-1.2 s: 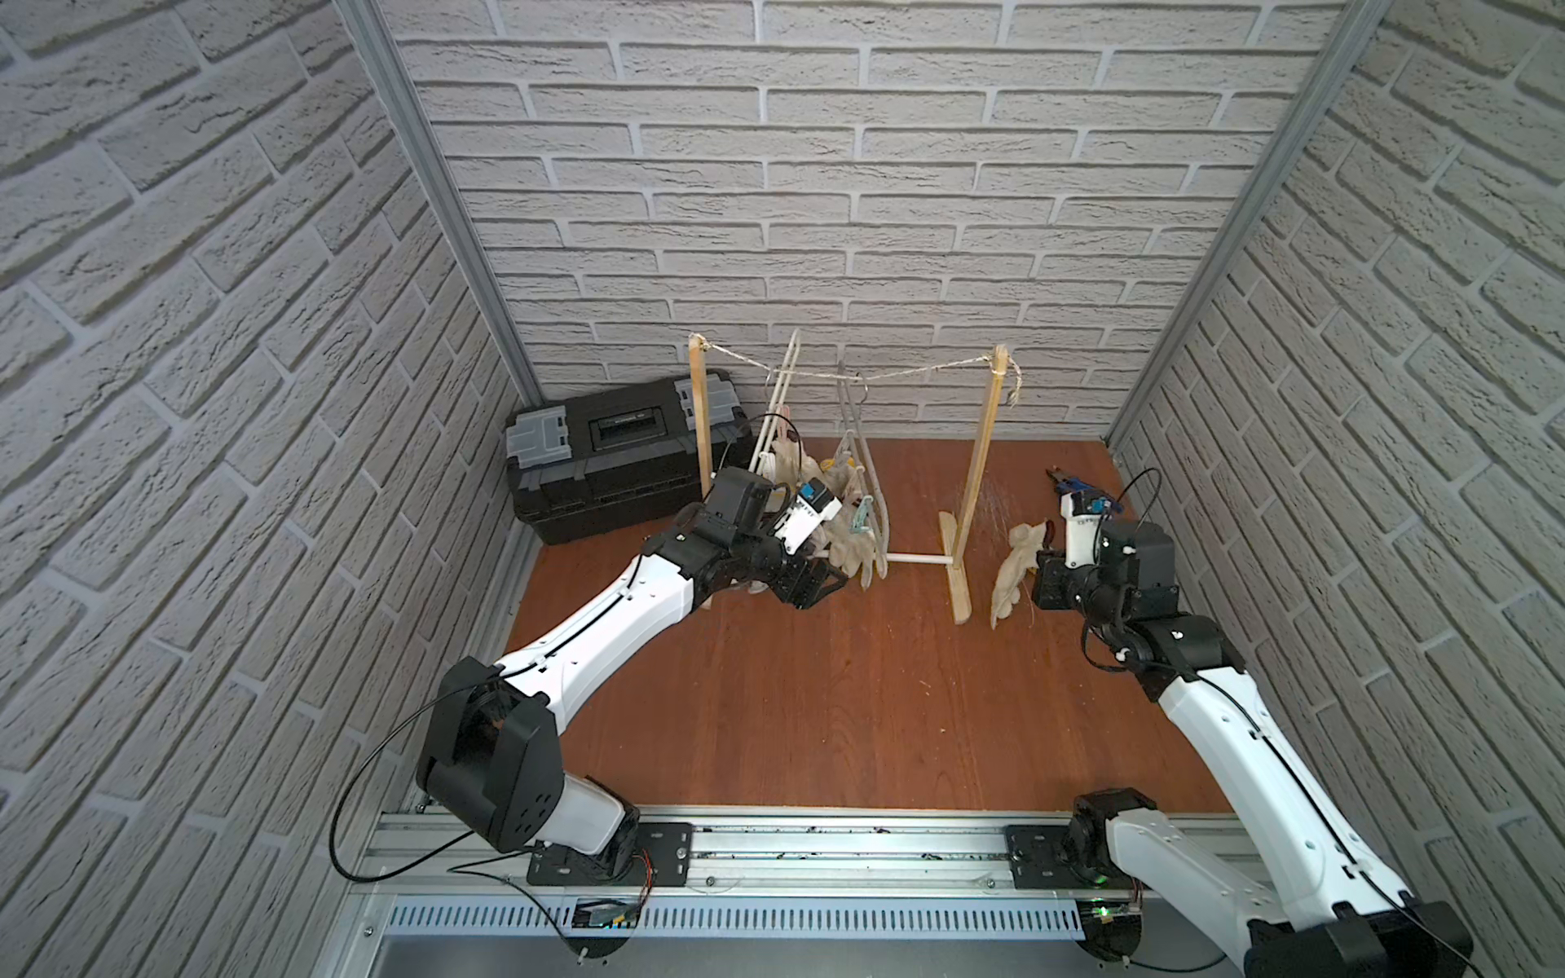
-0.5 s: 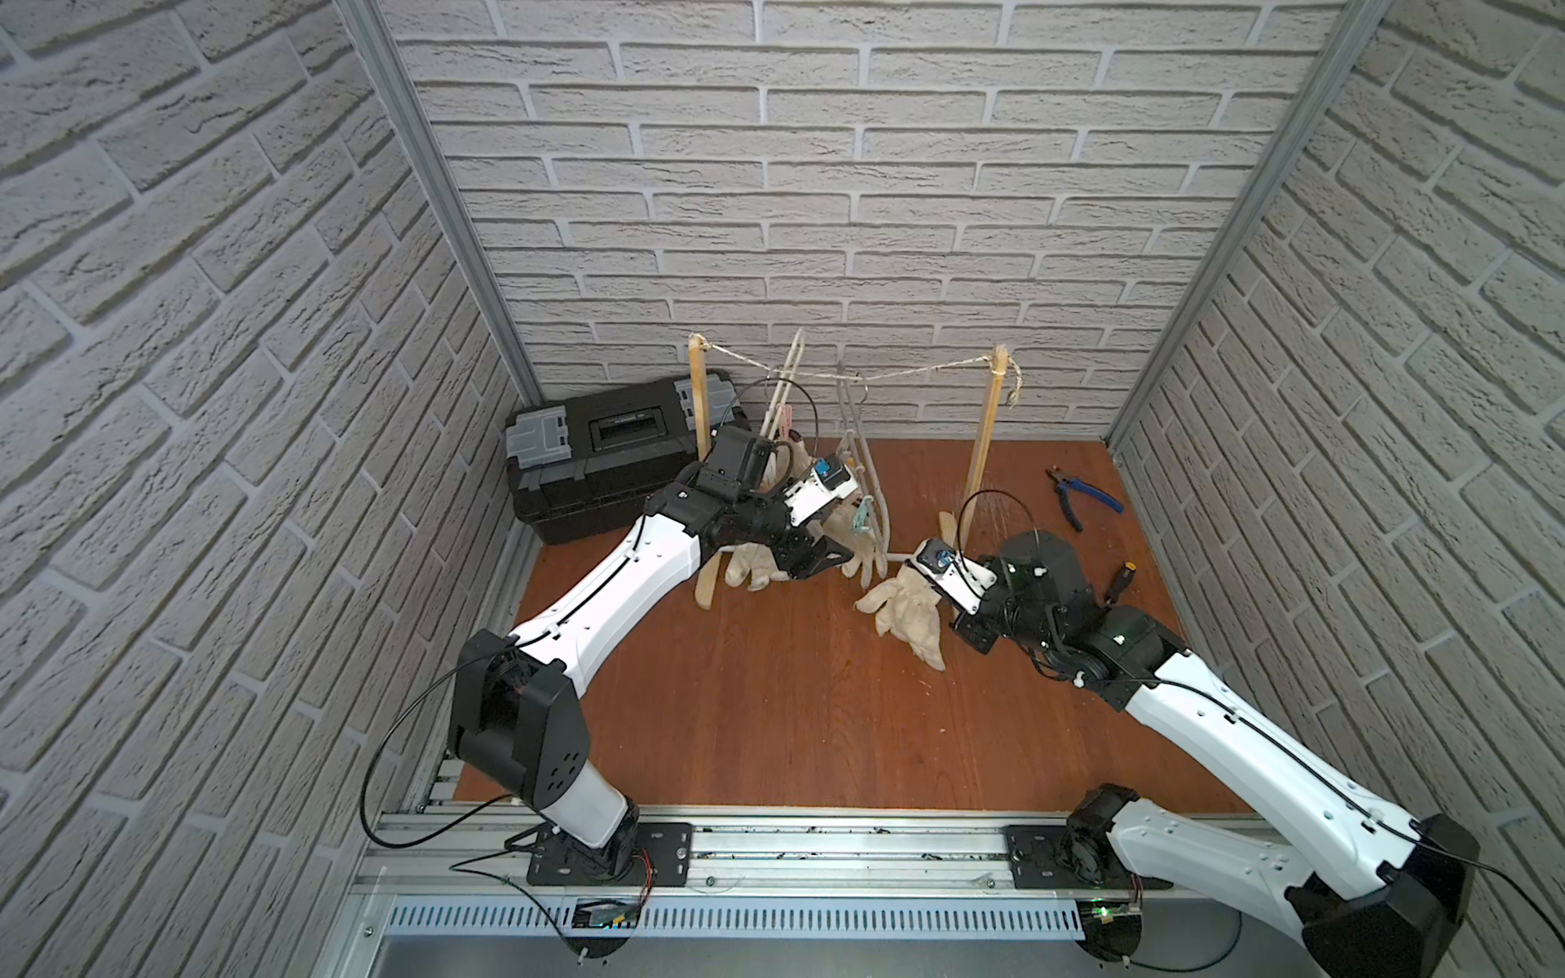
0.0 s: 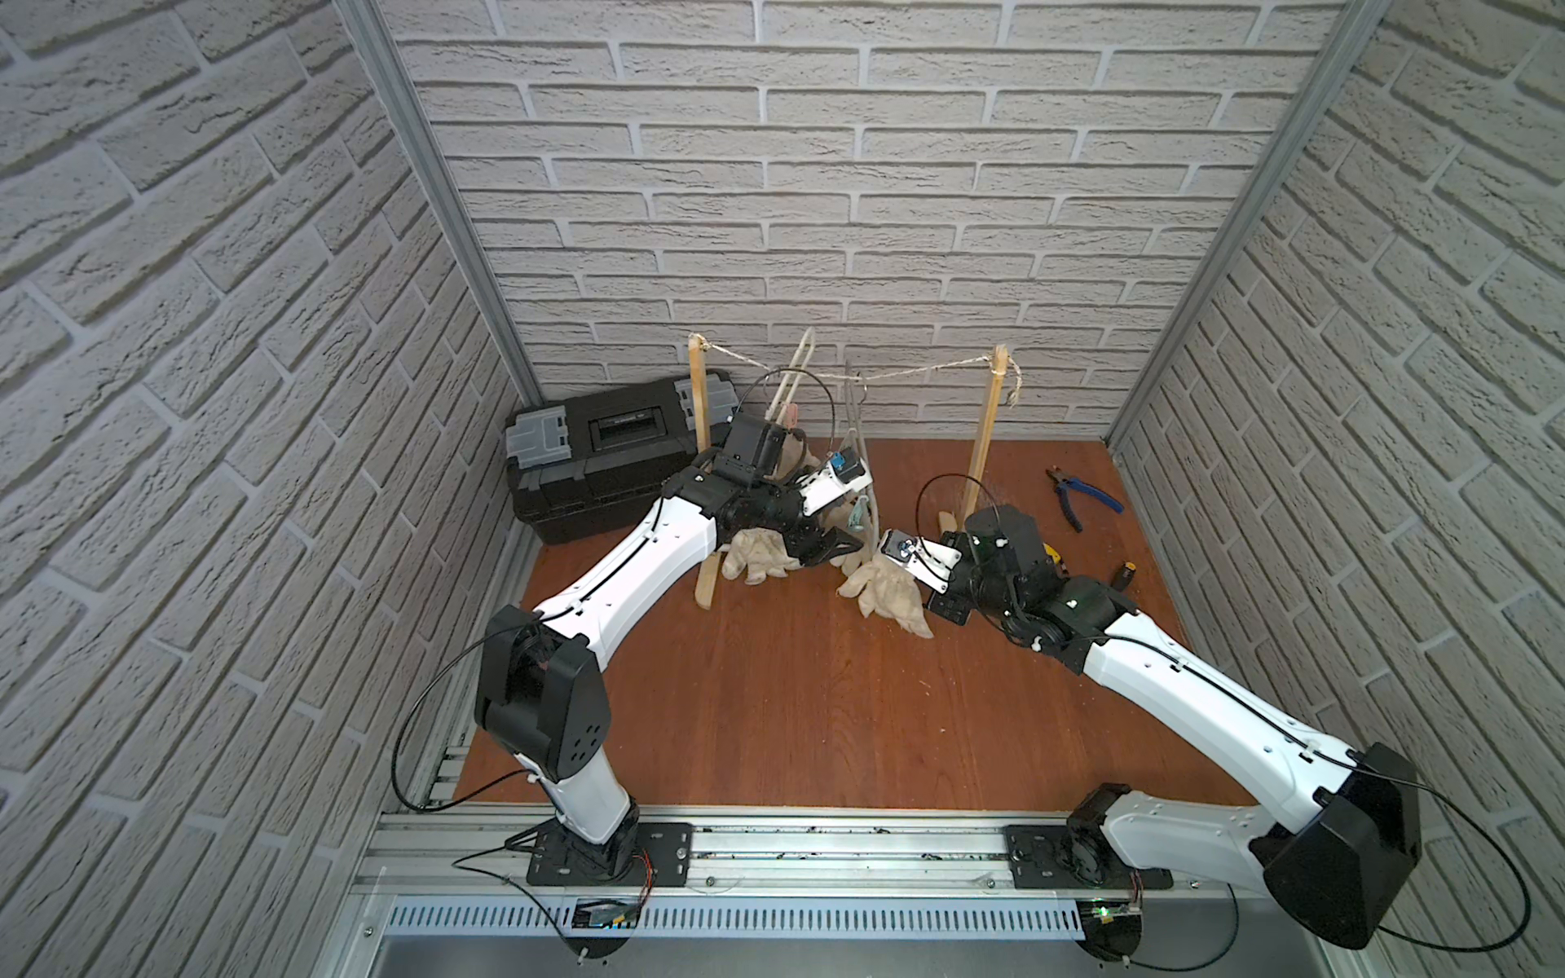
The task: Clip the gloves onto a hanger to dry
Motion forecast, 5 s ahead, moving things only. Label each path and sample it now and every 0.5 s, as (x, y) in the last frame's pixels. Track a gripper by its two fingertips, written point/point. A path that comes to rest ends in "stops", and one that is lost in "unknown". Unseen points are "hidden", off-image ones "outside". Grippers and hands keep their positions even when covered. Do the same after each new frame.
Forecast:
beige work glove: (885, 592) (880, 582) (873, 587) (859, 589) (852, 587) (855, 587) (858, 587) (857, 583) (855, 578) (852, 573) (845, 563)
robot's left gripper: (846, 504)/(861, 547) (861, 512)/(867, 535) (863, 512)/(867, 523) (863, 510)/(867, 519) (865, 509)/(868, 517) (864, 516)/(867, 523) (865, 517)/(868, 524) (867, 514)/(869, 521) (865, 511)/(869, 522) (851, 506)/(866, 531) (811, 531)/(841, 566)
robot's right gripper: (911, 564)/(912, 562) (908, 556)/(909, 555) (897, 559)/(897, 558) (879, 561)/(880, 559) (875, 554)/(876, 552) (875, 546)/(875, 545) (872, 539)/(873, 538) (867, 535)/(868, 534) (870, 535)/(871, 534) (868, 538)/(872, 531) (884, 553)/(904, 525)

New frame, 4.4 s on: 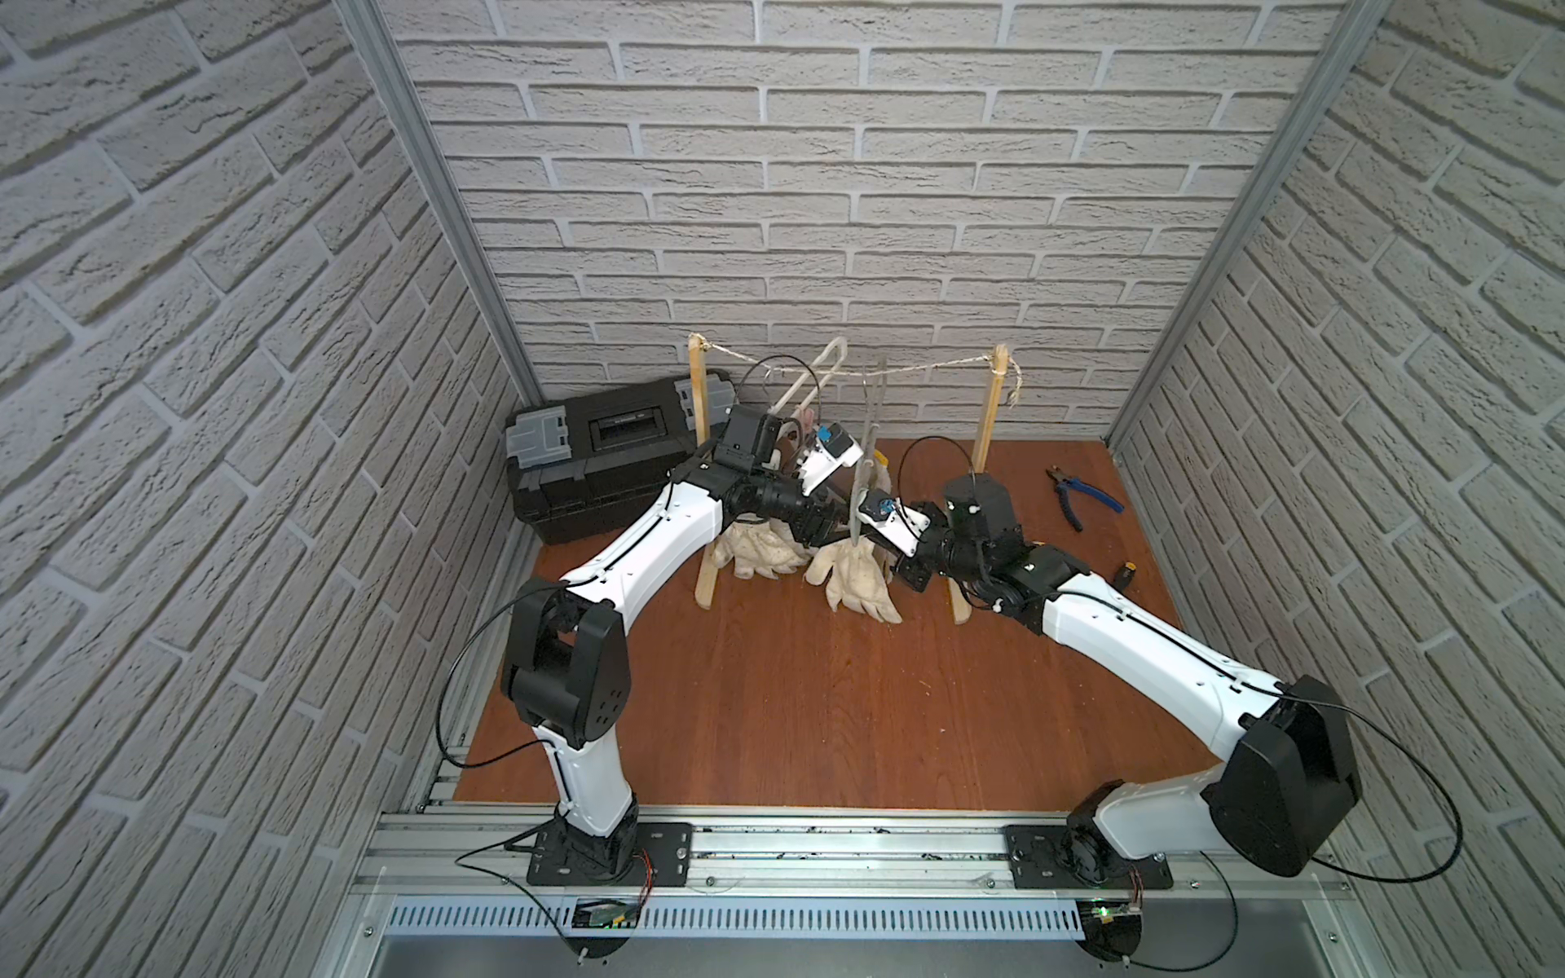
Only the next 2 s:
robot's left gripper: (857, 507)/(868, 529) (820, 523)/(847, 558) (717, 508)/(767, 538) (581, 553)/(639, 540) (606, 584)/(664, 581)
robot's right gripper: (869, 535)/(870, 533) (878, 550)/(895, 524) (933, 571)/(970, 548) (1006, 590)/(1059, 596) (1010, 577)/(1073, 582)

